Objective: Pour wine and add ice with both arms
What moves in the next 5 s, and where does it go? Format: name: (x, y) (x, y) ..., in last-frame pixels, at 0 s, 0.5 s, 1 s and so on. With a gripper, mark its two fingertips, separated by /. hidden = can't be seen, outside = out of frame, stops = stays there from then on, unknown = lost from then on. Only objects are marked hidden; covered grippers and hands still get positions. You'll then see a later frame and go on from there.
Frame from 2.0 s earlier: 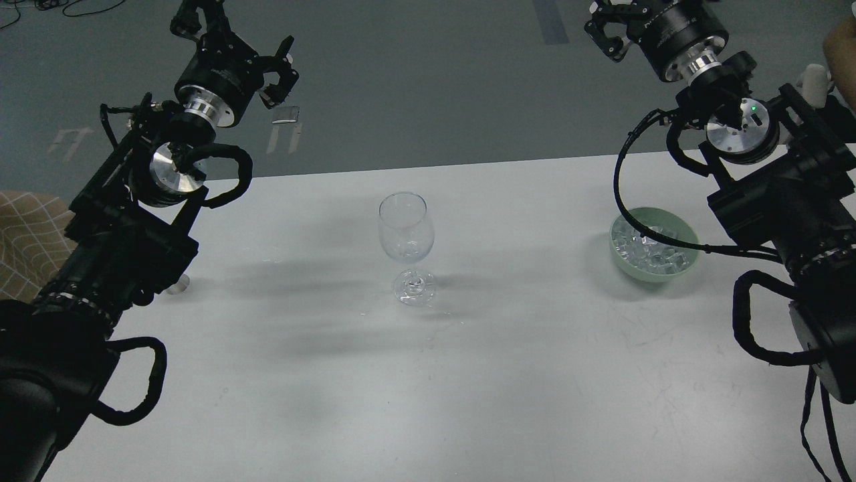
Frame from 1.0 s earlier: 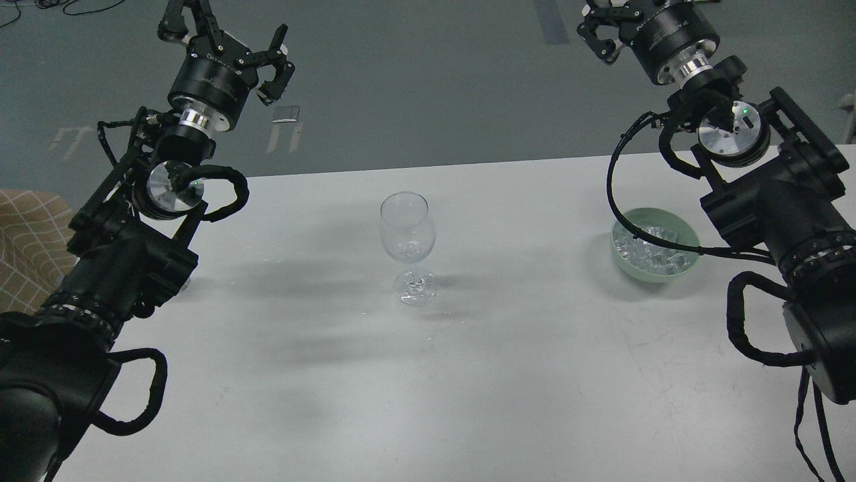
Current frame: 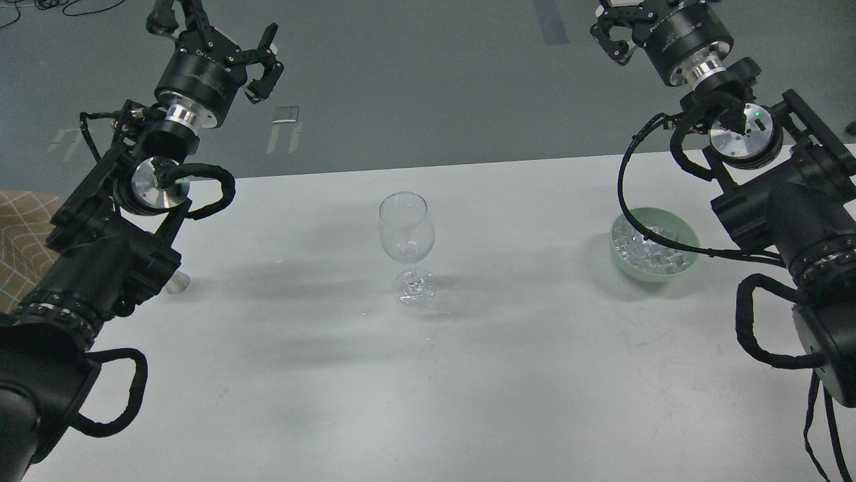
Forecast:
robot's left gripper: outside/(271, 21) outside/(233, 47) (165, 87)/(205, 145) (223, 230)/(206, 252) (212, 276)/(178, 281) (132, 197)/(163, 244) (112, 244)/(161, 284) (113, 266)/(169, 285) (89, 275)/(149, 284) (124, 278)/(180, 286) (131, 266)/(186, 275)
robot's right gripper: outside outside/(601, 10) outside/(612, 17) outside/(620, 19) outside/(623, 18) outside/(631, 17) outside/(626, 25) outside/(626, 32) outside/(620, 41) outside/(621, 49) (687, 6)/(628, 56)

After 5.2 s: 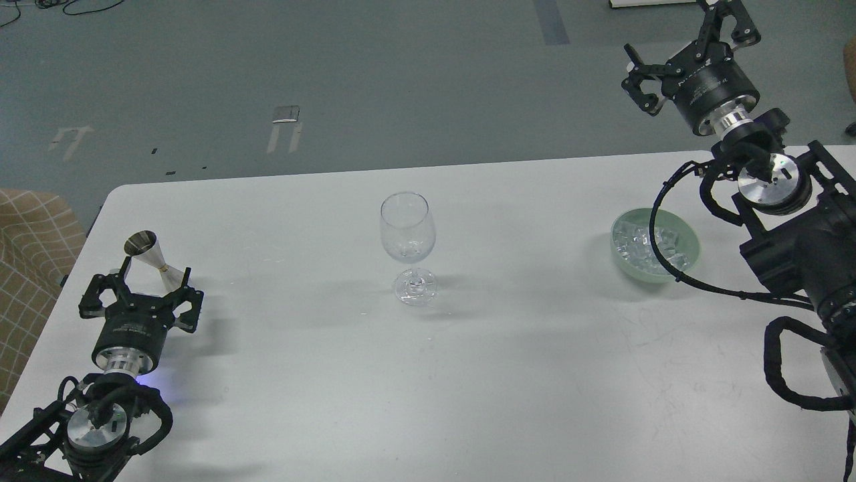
steel jigger: (158, 262) (158, 260) (158, 260) (157, 257) (154, 244) (158, 226) (170, 215) (175, 215) (180, 206) (197, 176) (242, 155)
robot's left gripper: (129, 262)/(184, 271) (115, 263)/(171, 271) (126, 254)/(180, 263) (140, 247)/(171, 252) (145, 232)/(165, 235) (151, 220)/(168, 222) (163, 215)/(178, 217) (171, 206)/(183, 208) (187, 208)/(194, 210) (200, 176)/(200, 176) (248, 148)/(248, 148)
robot's right gripper: outside/(630, 47) outside/(632, 38) outside/(652, 35) outside/(651, 40) outside/(653, 42) outside/(655, 41) outside/(658, 41) outside/(661, 41) outside/(660, 42) outside/(663, 44) outside/(668, 38)

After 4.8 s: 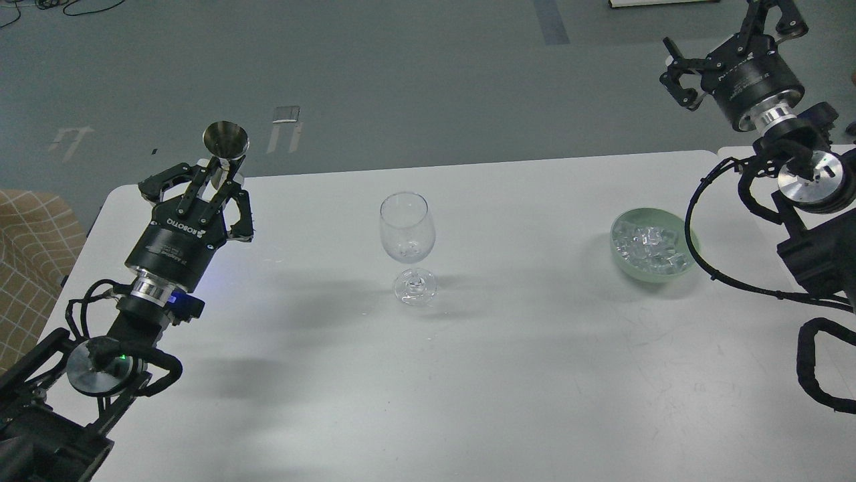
steel jigger: (222, 158) (287, 149) (325, 161) (354, 169) (360, 171) (366, 173) (370, 172) (370, 162) (362, 139) (332, 130) (292, 121)
robot's left gripper: (228, 152)/(228, 152) (303, 147)/(303, 147) (341, 160)/(341, 160) (362, 161)/(362, 161) (368, 160)/(368, 160) (372, 165)/(372, 165) (371, 162)/(371, 162) (371, 149)/(371, 149) (366, 130)/(366, 130) (372, 126)/(372, 126) (350, 106)/(350, 106)
robot's right gripper: outside/(669, 41) outside/(684, 26) outside/(704, 23) outside/(704, 24) outside/(709, 22) outside/(707, 19) outside/(711, 18) outside outside outside/(722, 3) outside/(729, 6)

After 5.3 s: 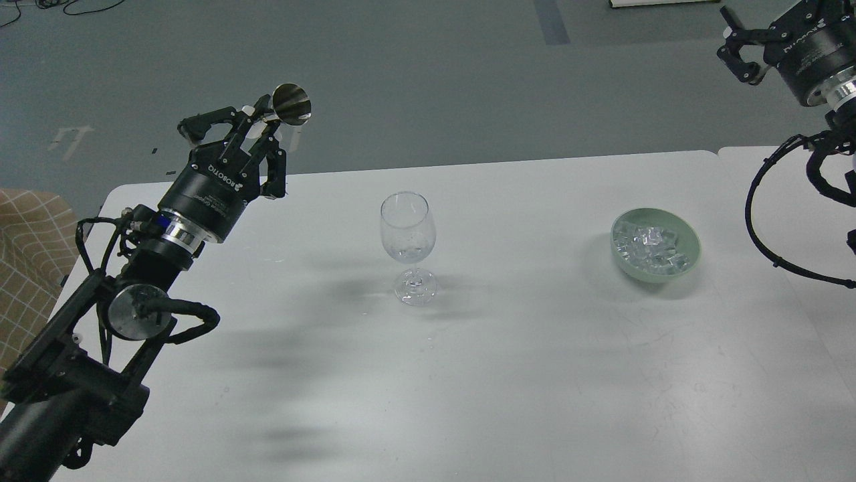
steel jigger: (270, 116) (230, 147) (201, 167) (181, 180) (180, 194) (181, 202) (189, 223) (194, 229) stops
robot's left gripper: (282, 95)/(282, 95) (197, 156)/(197, 156) (204, 172)/(204, 172) (187, 183)/(187, 183) (184, 199)/(184, 199) (180, 205)/(191, 204) (169, 207)/(199, 204) (160, 212)/(205, 208) (146, 189)/(199, 186) (145, 73)/(212, 89) (150, 10)/(221, 42)
robot's right gripper: outside/(729, 7) outside/(723, 39) outside/(744, 55) outside/(772, 57) outside/(770, 55) (835, 2)/(768, 60) outside/(767, 58) outside/(768, 54) outside/(770, 54) outside/(733, 26) outside/(722, 23)

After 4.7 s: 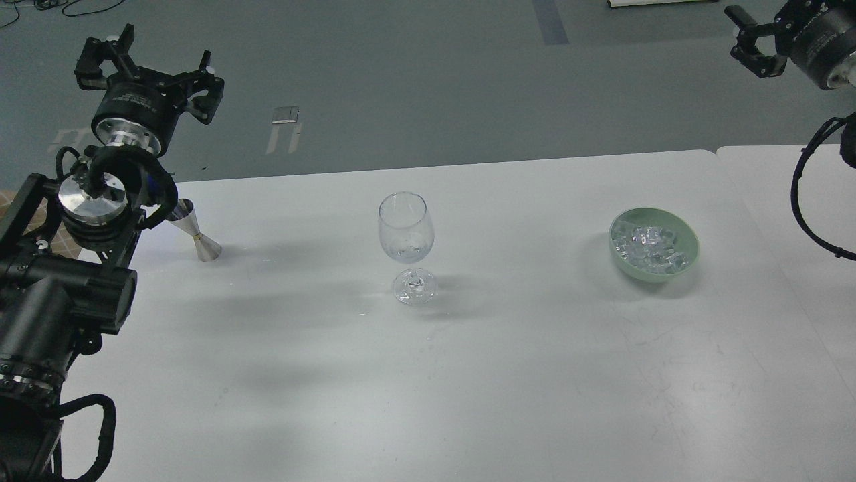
clear ice cube: (642, 240) (642, 240) (642, 240) (642, 240) (642, 240) (642, 238) (644, 230) (646, 223) (639, 188) (579, 130) (483, 140)
robot's left gripper: (132, 29)/(203, 52) (153, 15)/(225, 49) (145, 58)/(214, 89) (141, 77)/(209, 105) (156, 84)/(223, 112) (154, 84)/(220, 112) (158, 91)/(223, 119) (155, 91)/(221, 118) (154, 90)/(220, 118) (153, 97)/(219, 125) (147, 96)/(213, 124)
robot's right gripper: outside/(728, 8) outside/(749, 23) (642, 128)/(686, 125) (642, 219)/(675, 209) (644, 239)/(673, 231) (631, 243)/(661, 235) (644, 251)/(650, 249) (646, 243)/(649, 242) (643, 182)/(648, 181) (574, 134)/(579, 132) (470, 148)/(475, 145)

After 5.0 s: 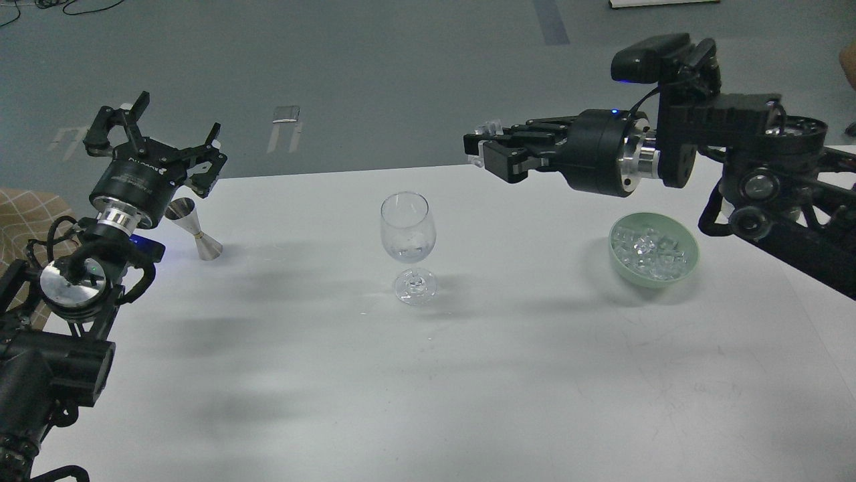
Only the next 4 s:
clear ice cube: (486, 138) (429, 178) (408, 185) (406, 190) (405, 218) (407, 239) (409, 246) stops
robot's left gripper: (148, 96)/(214, 124) (139, 92)/(207, 120) (138, 80)/(207, 108) (136, 78)/(205, 106) (130, 76)/(201, 103) (129, 75)/(200, 103) (126, 75)/(197, 103) (120, 76)/(191, 106) (130, 95)/(197, 125)
robot's right gripper: (474, 146)/(480, 144) (418, 186)/(424, 183) (394, 197)/(401, 194) (389, 193)/(398, 189) (380, 193)/(400, 183) (377, 193)/(402, 182) (363, 117)/(416, 107) outside outside

